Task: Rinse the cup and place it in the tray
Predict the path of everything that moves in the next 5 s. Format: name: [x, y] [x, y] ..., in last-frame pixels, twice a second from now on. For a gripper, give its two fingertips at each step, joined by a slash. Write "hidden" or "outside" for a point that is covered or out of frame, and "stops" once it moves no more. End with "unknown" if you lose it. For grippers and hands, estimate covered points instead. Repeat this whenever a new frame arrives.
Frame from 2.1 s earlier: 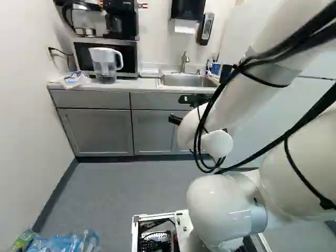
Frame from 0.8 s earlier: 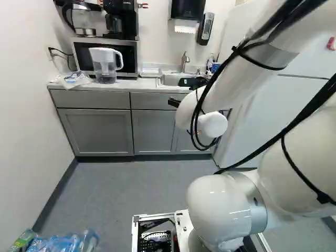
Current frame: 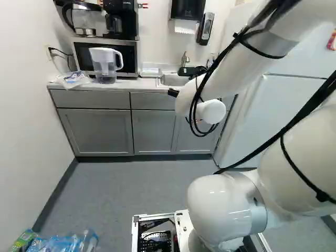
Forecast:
black robot gripper: [170, 91]/[199, 91] [170, 86]/[199, 86] [170, 80]/[199, 80] [170, 76]/[199, 76] [170, 73]/[199, 73] [170, 69]/[199, 69] [170, 65]/[199, 65] [170, 61]/[199, 61] [170, 55]/[200, 55] [170, 51]/[200, 51] [170, 50]/[200, 50]

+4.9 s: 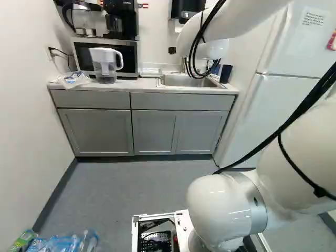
dark blue cup: [226, 74] [230, 75] [230, 76] [223, 76] [214, 76] [208, 76] [203, 76] [204, 77] [205, 78] [206, 79] [207, 81]
metal faucet handle: hidden hidden hidden [174, 54] [163, 54] [156, 54] [150, 54] [149, 55] [148, 55] stops

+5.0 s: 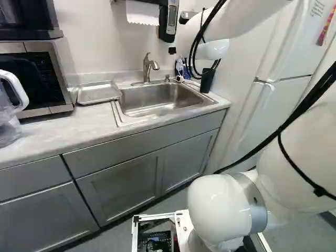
black robot gripper: [170, 50]/[200, 50] [170, 50]/[200, 50] [168, 50]/[197, 50] [165, 50]/[193, 50] [160, 49]/[187, 49] [154, 51]/[178, 51] [150, 53]/[173, 52] [148, 53]/[171, 53] [148, 53]/[169, 53] [147, 53]/[168, 53] [145, 51]/[167, 51]

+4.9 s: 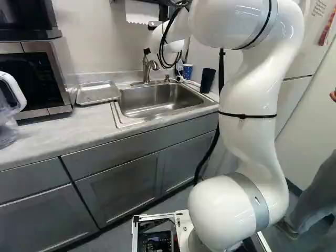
black robot gripper: [145, 51]/[167, 51] [145, 49]/[166, 49] [144, 50]/[166, 50] [143, 50]/[166, 50] [143, 54]/[168, 53] [146, 61]/[173, 59] [151, 69]/[180, 66] [153, 75]/[182, 71] [155, 76]/[184, 73] [160, 77]/[188, 75] [169, 77]/[197, 76]

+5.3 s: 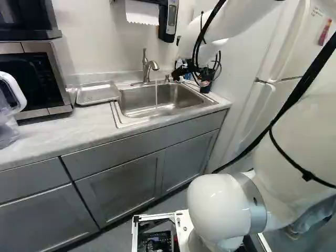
black robot gripper: [174, 77]/[202, 77] [181, 77]/[208, 78] [187, 78]/[214, 79] [190, 77]/[215, 79] [193, 77]/[217, 80] [193, 79]/[217, 82] [192, 82]/[216, 84] [192, 82]/[216, 84] [194, 79]/[216, 81] [195, 77]/[217, 80] [195, 76]/[217, 79]

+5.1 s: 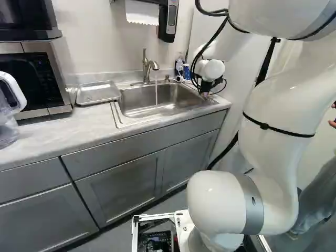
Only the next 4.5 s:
dark blue cup: [207, 81] [207, 81] [207, 81] [205, 81] [205, 81] [203, 77] [198, 72] [192, 70] [188, 73] [186, 76]
black robot gripper: [195, 76]/[217, 79] [195, 76]/[217, 79] [196, 76]/[216, 79] [198, 77]/[212, 79] [198, 77]/[212, 79] [196, 73]/[210, 75] [192, 69]/[206, 70] [185, 67]/[200, 68] [180, 71]/[195, 72] [179, 77]/[193, 78]

